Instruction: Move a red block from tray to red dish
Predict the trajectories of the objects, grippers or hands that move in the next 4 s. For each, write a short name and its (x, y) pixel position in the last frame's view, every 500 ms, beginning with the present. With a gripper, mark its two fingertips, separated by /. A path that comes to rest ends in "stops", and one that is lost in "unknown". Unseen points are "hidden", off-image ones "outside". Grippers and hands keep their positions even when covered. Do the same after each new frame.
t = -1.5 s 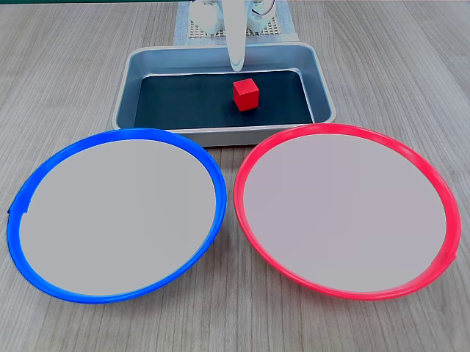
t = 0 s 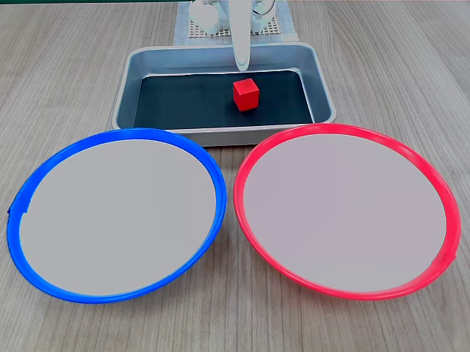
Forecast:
red block: (246, 95) (244, 92) (242, 90) (267, 121) (308, 175) (350, 230) stops
white robot gripper: (242, 70)/(242, 68) (244, 83)/(240, 74) (247, 95)/(237, 80) (264, 109)/(255, 94) (292, 123)/(286, 113) (320, 137)/(316, 132) (231, 54)/(231, 52) (223, 70)/(223, 68) (224, 70)/(224, 68)

